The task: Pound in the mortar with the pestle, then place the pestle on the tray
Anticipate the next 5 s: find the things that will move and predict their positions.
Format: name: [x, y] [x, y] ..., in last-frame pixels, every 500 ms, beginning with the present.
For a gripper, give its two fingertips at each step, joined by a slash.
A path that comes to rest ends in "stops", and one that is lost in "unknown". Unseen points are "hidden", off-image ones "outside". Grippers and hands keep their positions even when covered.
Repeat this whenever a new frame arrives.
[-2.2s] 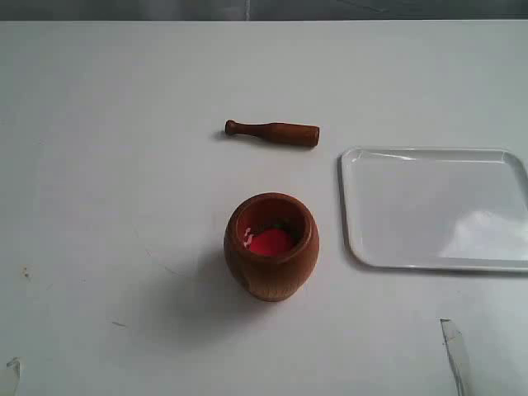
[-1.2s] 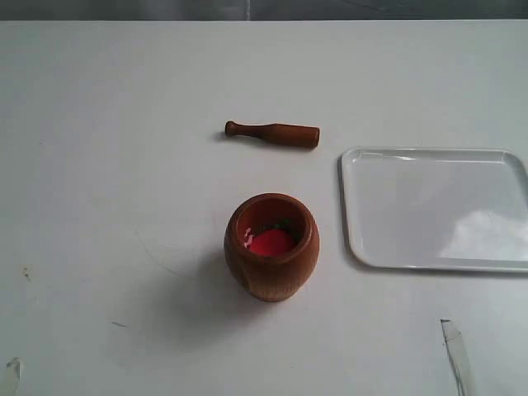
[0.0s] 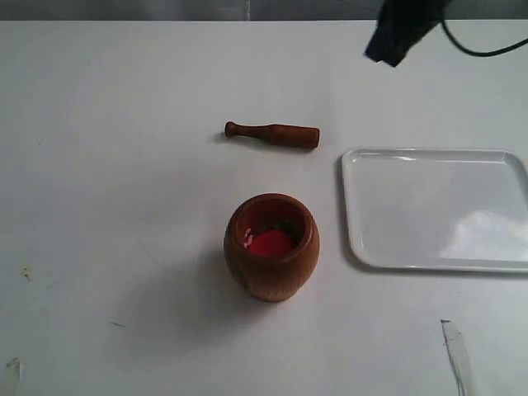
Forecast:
brown wooden pestle: [275, 134] [275, 134] [275, 134] [275, 130] [277, 110] hidden [318, 126] [258, 150] [251, 167] [246, 194] [247, 174]
robot's right gripper: [367, 57]/[367, 57] [243, 106]/[243, 105] [248, 141]/[249, 114] [246, 142]/[248, 127] [236, 68]/[243, 55] outside [299, 100]/[315, 85] [228, 174]/[241, 158] [228, 122]/[244, 103] [221, 185]/[233, 170] [226, 124]/[241, 103]

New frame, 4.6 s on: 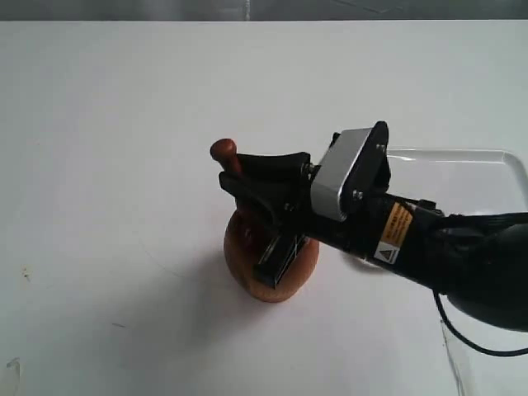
brown wooden pestle: [246, 200] [247, 167] [252, 181] [270, 164] [396, 150] [449, 177] [435, 202] [414, 207] [384, 211] [366, 211] [366, 211]
robot's right gripper: [222, 179]/[234, 163] [222, 143]/[236, 124] [229, 164]/[242, 146] [237, 180]/[249, 165] [412, 39]/[435, 30] [417, 167]/[434, 161] [486, 131]/outside outside outside [525, 178]/[525, 178] [488, 241]/[488, 241]

